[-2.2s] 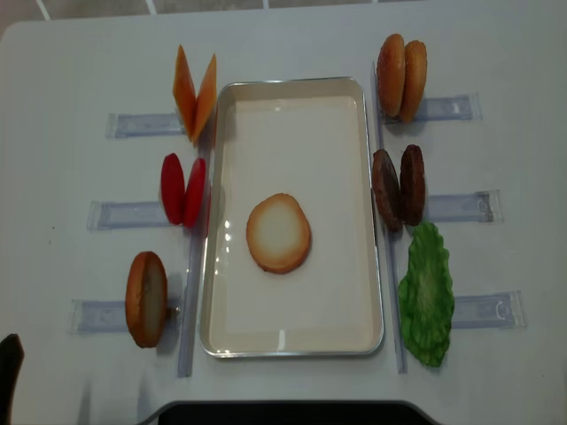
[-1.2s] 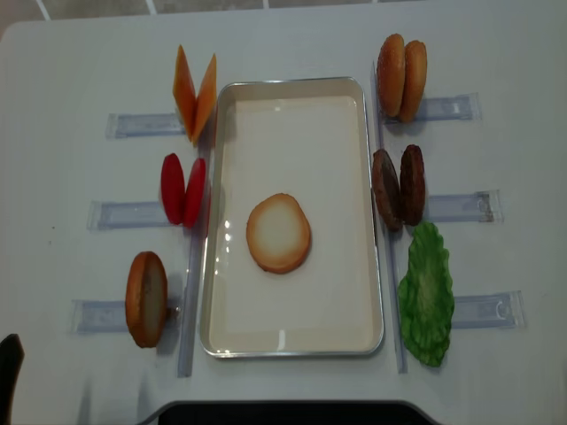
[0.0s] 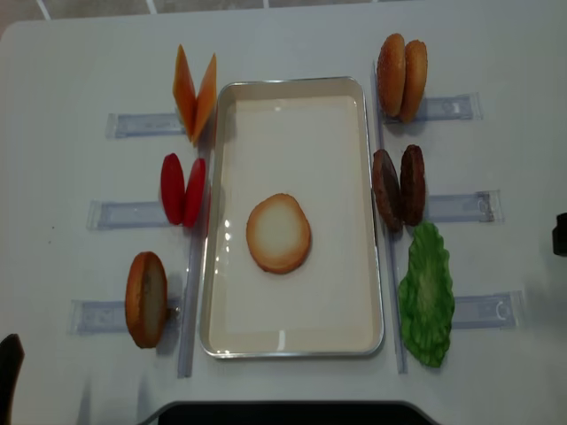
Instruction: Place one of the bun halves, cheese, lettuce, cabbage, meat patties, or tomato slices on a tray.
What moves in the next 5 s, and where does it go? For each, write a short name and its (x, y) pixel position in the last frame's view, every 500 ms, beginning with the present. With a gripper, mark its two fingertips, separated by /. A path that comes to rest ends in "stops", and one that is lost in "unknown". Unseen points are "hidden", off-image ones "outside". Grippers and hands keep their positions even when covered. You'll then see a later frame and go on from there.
green lettuce leaf: (431, 289) (431, 289) (431, 289) (431, 289) (431, 289) (428, 287) (425, 237) (382, 190) (310, 175) (278, 198) (259, 205)
right gripper: (560, 253)/(565, 257) (513, 247)/(535, 250) (442, 268)/(464, 275) (409, 278)/(428, 286) (408, 273)/(426, 280) (429, 265)/(437, 269) (426, 217)/(434, 222) (385, 169)/(394, 174) (317, 152)/(326, 157) (279, 177)/(287, 181) (259, 186)/(266, 191)

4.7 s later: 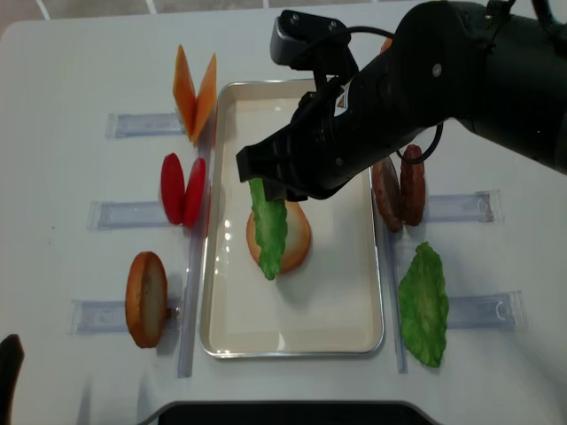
green lettuce leaf: (268, 215) (255, 203) (247, 208) (245, 217) (250, 225) (261, 231) (267, 234) stops
right gripper: (268, 194)/(276, 198) (255, 185)/(262, 189) (247, 190)/(255, 194) (244, 199)/(252, 203) (250, 197)/(260, 201) (265, 183)/(281, 188) (283, 158)/(305, 163) (318, 148)/(339, 163) (402, 139)/(419, 155) (539, 127)/(551, 134) outside

